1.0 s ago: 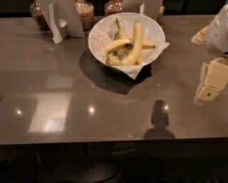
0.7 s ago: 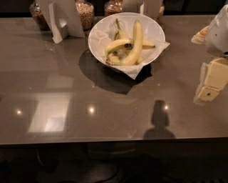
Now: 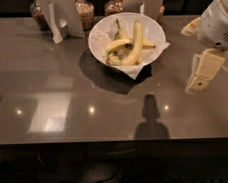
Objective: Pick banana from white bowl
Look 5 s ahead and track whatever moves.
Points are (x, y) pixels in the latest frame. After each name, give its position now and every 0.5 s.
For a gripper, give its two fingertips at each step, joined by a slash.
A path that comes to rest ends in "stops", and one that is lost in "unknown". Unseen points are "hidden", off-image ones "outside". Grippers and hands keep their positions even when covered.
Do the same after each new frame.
robot gripper: (182, 33)/(188, 93) (163, 22)/(176, 83) (145, 15)/(164, 74) (133, 13)/(156, 69) (128, 13)/(155, 66) (125, 10)/(155, 63) (121, 5)/(158, 55) (124, 21)/(148, 49) (130, 35)/(140, 45) (128, 41)/(142, 52) (128, 45)/(144, 58)

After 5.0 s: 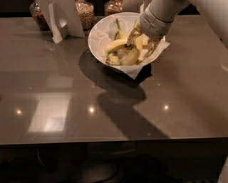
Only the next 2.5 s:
robot gripper: (128, 45)/(144, 58) (127, 47)/(142, 58) (128, 48)/(141, 57) (130, 49)/(142, 57) (131, 48)/(143, 56) (131, 46)/(143, 54)

